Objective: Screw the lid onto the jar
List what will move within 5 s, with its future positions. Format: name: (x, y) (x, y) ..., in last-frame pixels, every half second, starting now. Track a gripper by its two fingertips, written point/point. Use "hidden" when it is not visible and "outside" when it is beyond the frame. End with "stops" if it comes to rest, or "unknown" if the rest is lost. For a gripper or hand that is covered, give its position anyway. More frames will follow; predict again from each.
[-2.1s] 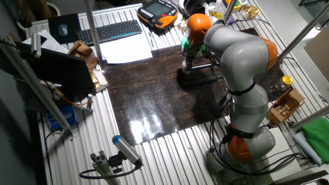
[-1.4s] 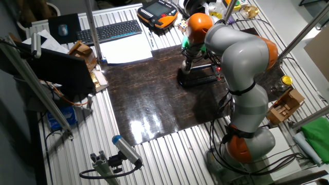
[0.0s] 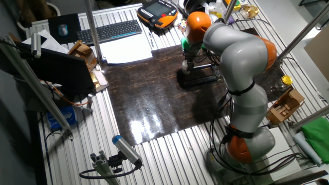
gripper: (185, 59)/(187, 70) (184, 59)/(188, 70) (183, 60)/(189, 70) (182, 60)/(190, 69) (181, 61)/(190, 69) (181, 61)/(191, 68) (180, 62)/(192, 67) (180, 63)/(192, 66) (180, 64)/(192, 66) stops

